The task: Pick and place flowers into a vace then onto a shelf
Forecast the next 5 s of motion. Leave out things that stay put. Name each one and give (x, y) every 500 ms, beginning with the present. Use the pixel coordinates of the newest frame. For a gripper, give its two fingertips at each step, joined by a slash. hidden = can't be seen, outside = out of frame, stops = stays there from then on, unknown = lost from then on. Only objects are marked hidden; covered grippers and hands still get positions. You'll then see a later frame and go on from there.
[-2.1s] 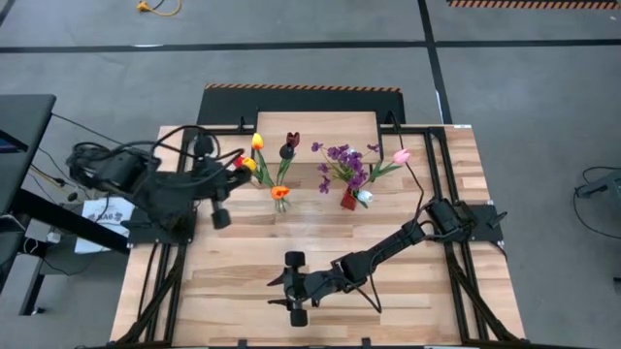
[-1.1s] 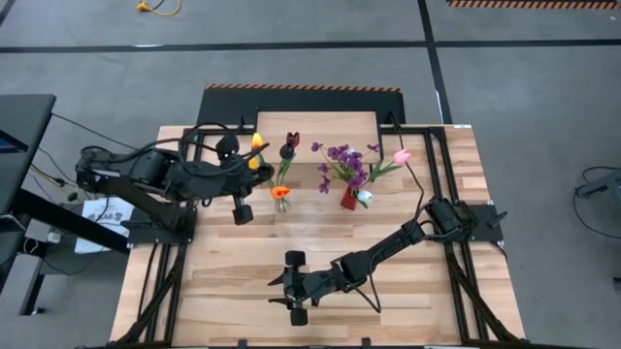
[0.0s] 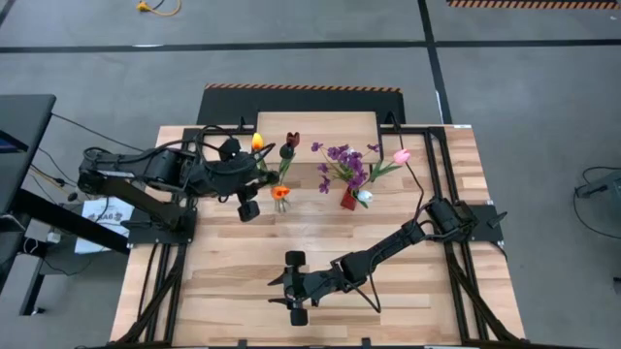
dark tulip: (273, 181) (287, 193) stops
robot's left gripper: (268, 174)/(271, 180) (245, 177)/(250, 190) (220, 193)/(222, 208) (215, 235)/(213, 253) (211, 241)/(209, 258) (209, 228)/(204, 243) (210, 226)/(203, 241) (209, 227)/(203, 243) (212, 225)/(206, 241) (213, 220)/(209, 236) (213, 219)/(209, 235)
robot's right gripper: (269, 300)/(269, 286) (269, 300)/(269, 286) (256, 295)/(256, 280) (284, 303)/(285, 287) (350, 270)/(357, 260) (362, 245)/(370, 238) (386, 234)/(389, 228) (375, 227)/(378, 221) (364, 210)/(368, 205) (358, 202)/(367, 190) (354, 201)/(364, 187)

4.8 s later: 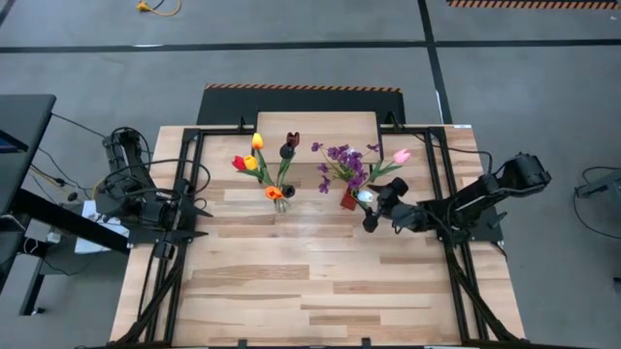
robot's right gripper: (357, 199)/(368, 186) (350, 199)/(359, 184) (349, 197)/(358, 182) (347, 196)/(356, 181) (347, 196)/(356, 181) (348, 194)/(355, 183) stops

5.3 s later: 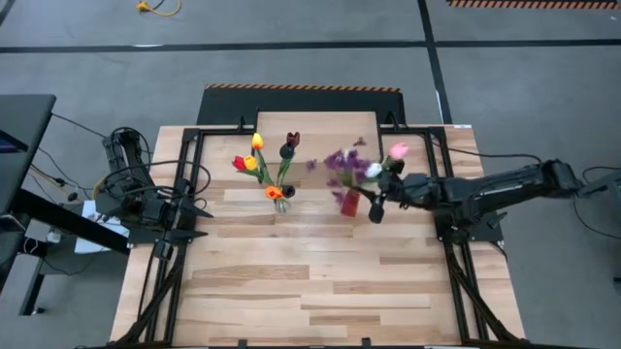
robot's right gripper: (353, 187)/(357, 177) (359, 175)/(360, 174) (356, 186)/(358, 177) (358, 201)/(362, 184) (361, 202)/(365, 186) (370, 205)/(374, 188) (372, 215)/(376, 200) (381, 216)/(388, 201) (376, 217)/(382, 202) (372, 204)/(380, 193) (360, 211)/(368, 197)

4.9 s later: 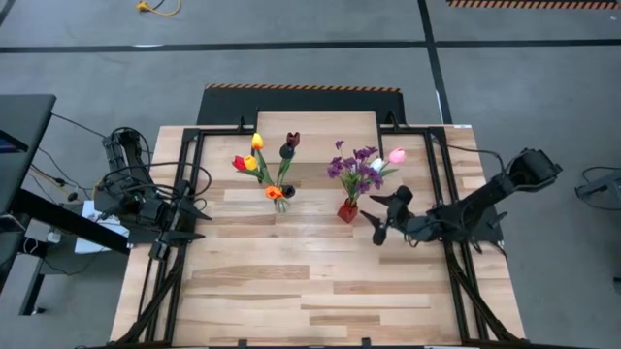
robot's right gripper: (362, 210)/(370, 196) (359, 213)/(367, 199) (356, 213)/(363, 199) (354, 212)/(361, 198) (351, 211)/(358, 197) (349, 210)/(355, 196) (339, 214)/(344, 200) (336, 211)/(342, 197) (336, 208)/(343, 194) (338, 205)/(342, 197) (338, 207)/(341, 199)

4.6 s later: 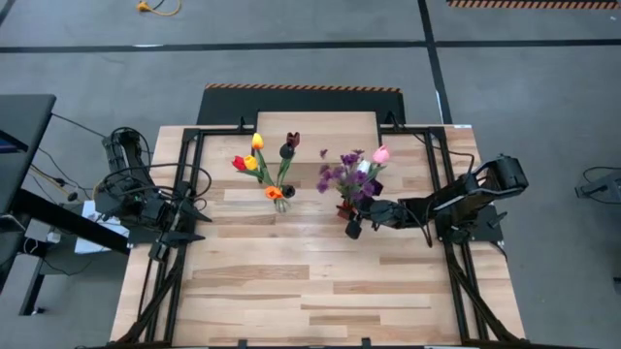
red vase: (346, 208) (350, 209) (354, 207) (358, 196) (356, 168) (364, 140) (354, 134) stops
purple, pink and white bouquet: (353, 175) (359, 174) (365, 170) (370, 153) (371, 118) (385, 83) (369, 76) (363, 77) stops
robot's right gripper: (338, 205)/(341, 197) (339, 208)/(342, 200) (345, 204)/(348, 196) (348, 190)/(352, 182) (345, 163)/(349, 154) (354, 131)/(358, 124) (345, 124)/(349, 117) (343, 128)/(347, 120) (342, 132)/(348, 121) (345, 134)/(353, 119) (349, 141)/(356, 126)

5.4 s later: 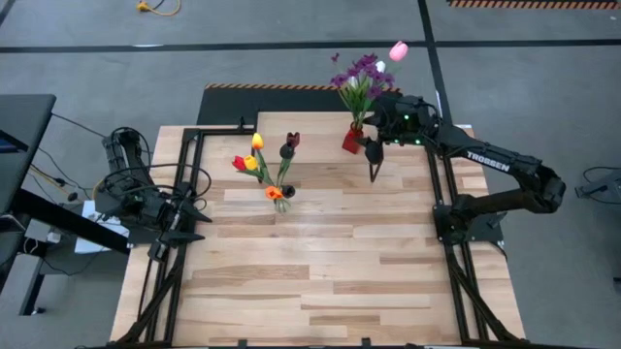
robot's left gripper: (212, 224)/(206, 239) (212, 224)/(206, 239) (218, 232)/(213, 247) (232, 222)/(235, 236) (240, 219)/(246, 231) (262, 248)/(263, 257) (255, 271)/(251, 278) (254, 231)/(252, 238) (262, 212)/(264, 218) (272, 217)/(274, 223) (265, 239)/(265, 246)
robot's right gripper: (352, 138)/(359, 122) (368, 145)/(375, 128) (386, 184)/(387, 165) (387, 197)/(387, 178) (380, 200)/(382, 183) (381, 213)/(380, 195) (378, 223)/(378, 204) (374, 222)/(378, 202) (373, 221)/(377, 202) (369, 225)/(373, 205) (345, 229)/(351, 213)

